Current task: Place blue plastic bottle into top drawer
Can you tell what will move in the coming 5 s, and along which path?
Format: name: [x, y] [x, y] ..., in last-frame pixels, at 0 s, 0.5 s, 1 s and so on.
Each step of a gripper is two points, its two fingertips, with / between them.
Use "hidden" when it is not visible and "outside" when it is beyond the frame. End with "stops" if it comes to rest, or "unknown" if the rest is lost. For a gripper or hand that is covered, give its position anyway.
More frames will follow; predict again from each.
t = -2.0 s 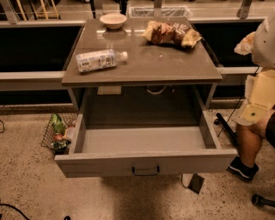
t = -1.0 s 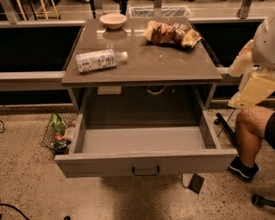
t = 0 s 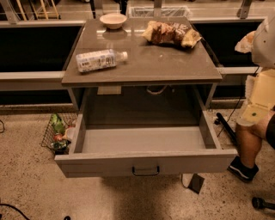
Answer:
robot gripper: [242, 123]/[236, 49] [237, 114]/[233, 60] [232, 105]/[231, 72] [228, 100]/[226, 69] [223, 104]/[216, 39] [190, 78]/[176, 16] [172, 65]/[157, 4] [162, 66]/[147, 8] [138, 71]/[123, 17] [123, 76]/[109, 26] [118, 77]/[105, 30]

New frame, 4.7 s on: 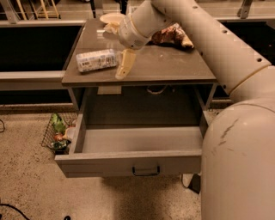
clear plastic bottle with blue-white label: [101, 60] [101, 60] [101, 60] [101, 60] [101, 60] [101, 60] [101, 59] [104, 55] [107, 55] [109, 60] [110, 67]
robot gripper: [119, 77]/[105, 29] [118, 77]/[105, 30] [114, 76]/[103, 32] [111, 74]/[103, 34] [107, 74]/[103, 36] [102, 74]/[100, 42] [100, 70]/[99, 47] [101, 62]/[101, 45] [105, 63]/[105, 45] [106, 68]/[106, 49] [108, 76]/[108, 55]

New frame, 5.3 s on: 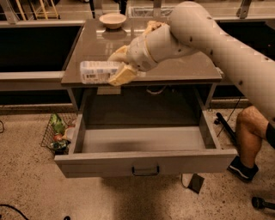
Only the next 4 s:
clear plastic bottle with blue-white label: [111, 73] [113, 89] [112, 95] [113, 107] [118, 122] [124, 130] [134, 131] [138, 128] [140, 125]
robot gripper: [109, 82]/[108, 60] [111, 99]/[111, 77] [110, 104]/[110, 83] [111, 116]/[111, 96] [115, 130]/[117, 112] [122, 138]/[125, 122] [131, 138]/[135, 124] [134, 135]/[139, 122] [136, 131]/[141, 118]

